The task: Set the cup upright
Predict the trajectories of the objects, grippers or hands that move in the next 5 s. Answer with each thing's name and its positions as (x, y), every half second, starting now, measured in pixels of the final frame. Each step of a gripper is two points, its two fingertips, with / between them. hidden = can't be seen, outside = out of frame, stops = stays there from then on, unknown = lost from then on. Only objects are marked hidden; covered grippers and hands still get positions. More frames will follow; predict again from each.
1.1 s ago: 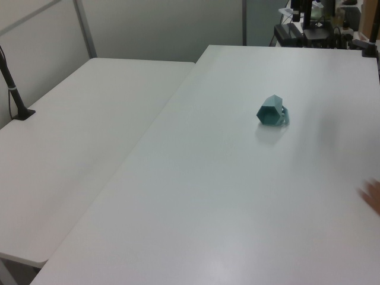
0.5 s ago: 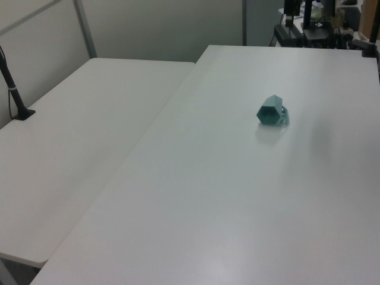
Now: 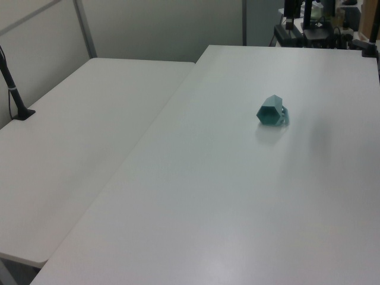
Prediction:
teal hexagonal cup: (272, 111) (272, 111) (272, 111) (272, 111) (272, 111) (272, 111) (272, 111) (271, 111) (270, 111) (270, 110) (268, 102)
black robot gripper: (289, 30)/(296, 19) (282, 43)/(290, 31) (275, 83)/(281, 67) (270, 115)/(276, 96) (266, 130)/(271, 109) (264, 125)/(269, 104) (266, 117)/(269, 99) (266, 115)/(269, 99) (267, 109)/(269, 102) (267, 106)/(268, 103) (266, 97)/(267, 94)

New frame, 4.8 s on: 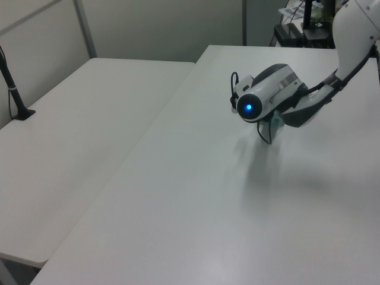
teal hexagonal cup: (270, 109) (266, 93) (269, 83) (269, 86) (268, 96) (270, 104) (271, 108) (270, 111) stops
black robot gripper: (267, 105)/(268, 102) (265, 88)/(267, 85) (269, 76)/(272, 74) (271, 78)/(275, 75) (271, 87)/(275, 85) (274, 96)/(278, 93) (274, 99)/(278, 97) (272, 103)/(277, 101) (267, 105)/(279, 98) (261, 79)/(277, 70) (258, 59)/(274, 50)

